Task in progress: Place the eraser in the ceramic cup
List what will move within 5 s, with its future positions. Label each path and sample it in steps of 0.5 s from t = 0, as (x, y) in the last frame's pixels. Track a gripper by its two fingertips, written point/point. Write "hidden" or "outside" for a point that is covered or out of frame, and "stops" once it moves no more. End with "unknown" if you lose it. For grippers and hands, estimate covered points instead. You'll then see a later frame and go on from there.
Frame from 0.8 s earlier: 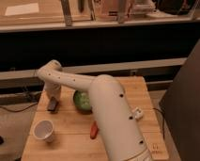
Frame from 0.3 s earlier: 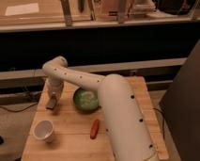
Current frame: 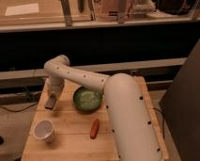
black eraser: (51, 102) (49, 102) (46, 102) (40, 101) (35, 103) (31, 109) (26, 116) (23, 121) (23, 126) (24, 129) (28, 129)
robot's right gripper: (54, 98)/(52, 97) (53, 97)/(52, 97) (52, 97)/(51, 97) (47, 97)/(46, 96) (43, 100)/(42, 99) (39, 104)/(38, 103) (35, 109)/(34, 108) (31, 118)/(30, 117) (30, 124)/(29, 123) (31, 126)/(30, 125) (35, 126)/(34, 125)

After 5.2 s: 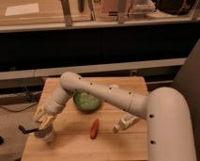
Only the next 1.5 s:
black eraser: (30, 129) (31, 129) (32, 131) (42, 131)
robot's right gripper: (37, 127)/(35, 124) (43, 133)/(32, 119) (46, 134)/(31, 115) (46, 134)/(31, 114)

